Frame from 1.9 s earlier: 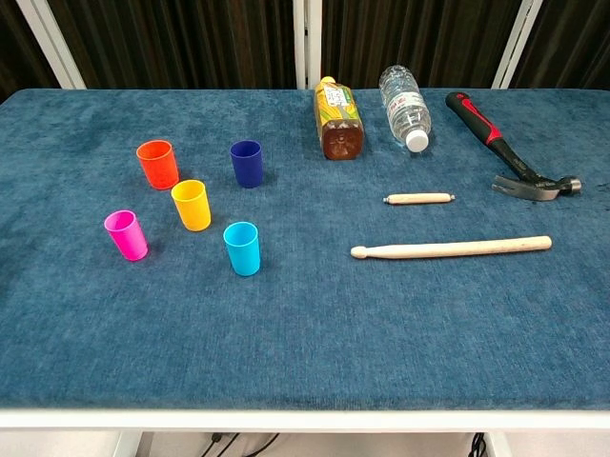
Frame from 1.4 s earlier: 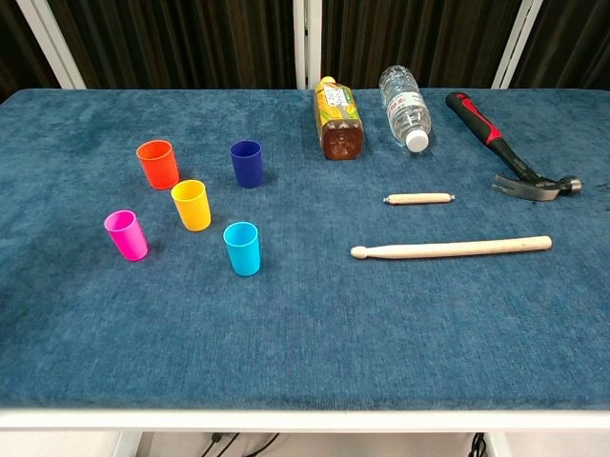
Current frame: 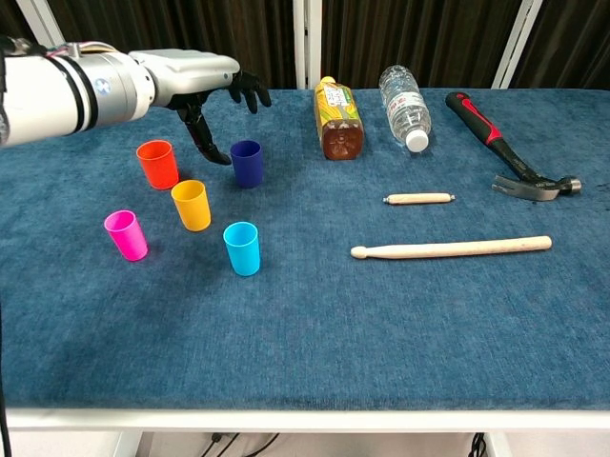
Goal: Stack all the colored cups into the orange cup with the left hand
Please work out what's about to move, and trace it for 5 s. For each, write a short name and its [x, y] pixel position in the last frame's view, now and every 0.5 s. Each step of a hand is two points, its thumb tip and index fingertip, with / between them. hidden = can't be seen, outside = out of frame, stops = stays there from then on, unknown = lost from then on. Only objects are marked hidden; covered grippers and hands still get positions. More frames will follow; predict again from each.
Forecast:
dark blue cup: [247, 164] [247, 164] [246, 163] [240, 139] [196, 113] [156, 124] [154, 144] [157, 163] [157, 163] hidden hidden
five-fingered robot hand: [229, 162]/[268, 105] [234, 173]/[262, 133] [239, 174]/[261, 144] [236, 150]/[254, 121] [194, 126]/[211, 92] [154, 136]/[171, 103] [153, 144]/[174, 110] [165, 145]/[199, 104] [181, 187]/[222, 144] [184, 213]/[222, 174] [189, 217]/[214, 188]

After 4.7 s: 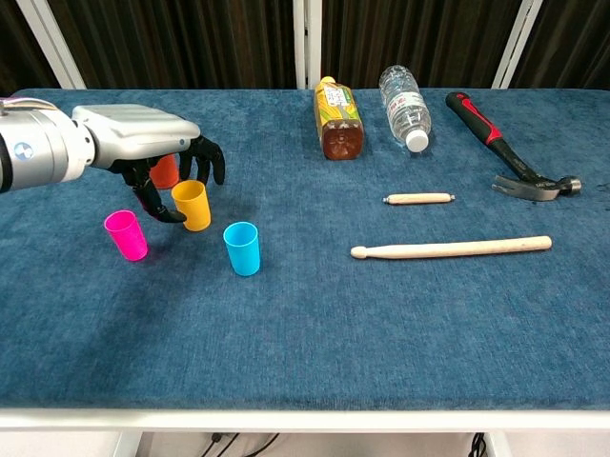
yellow cup: [192, 205] [191, 205] [187, 180] [164, 122] [151, 129] [157, 162] [157, 162] hidden hidden [157, 162] hidden
light blue cup: [242, 248] [242, 248] [242, 248] [242, 248] [242, 248] [242, 248] [242, 248] [242, 248] [242, 249] [242, 249] [244, 217]
five-fingered robot hand: [185, 218]/[219, 183] [192, 217]/[211, 191] [192, 192]/[204, 169] [170, 132]/[180, 110] [156, 136]/[164, 116] [155, 133]/[187, 90] [202, 186]/[258, 127] [212, 238]/[271, 182] [228, 266]/[272, 226] [235, 266]/[265, 238] [242, 234]/[264, 210]

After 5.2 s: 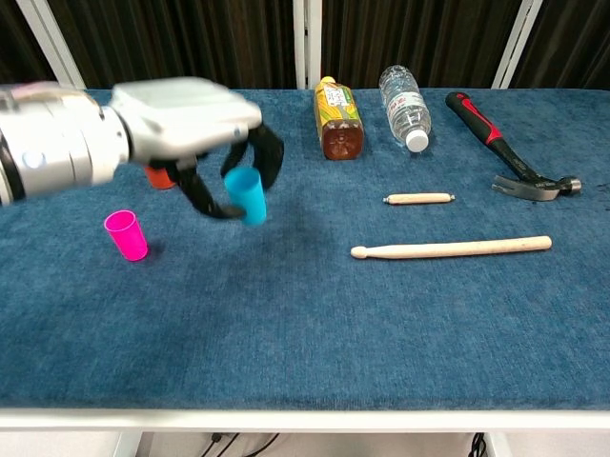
light blue cup: [246, 195] [169, 109] [147, 116] [149, 140] [157, 160] stops
pink cup: [126, 235] [126, 235] [126, 235] [126, 235] [126, 235] [126, 235] [126, 235] [124, 236] [124, 228] [125, 128] [136, 115]
five-fingered robot hand: [244, 212]/[266, 188] [173, 122]/[185, 101] [151, 126]/[162, 107] [146, 137]/[164, 108] [124, 165]/[162, 113] [98, 219]/[147, 160] [107, 258]/[152, 207] [117, 254]/[140, 227] [121, 243]/[139, 219] [124, 142]/[140, 119] [135, 126]/[148, 107]

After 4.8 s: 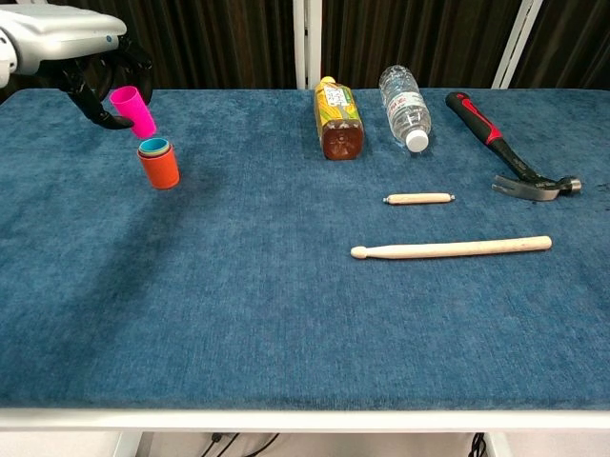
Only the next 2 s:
pink cup: [133, 111] [139, 120] [144, 128] [158, 158] [158, 158]
five-fingered robot hand: [132, 123]/[146, 103] [139, 130]/[151, 112] [142, 138]/[155, 120] [141, 137]/[170, 93] outside

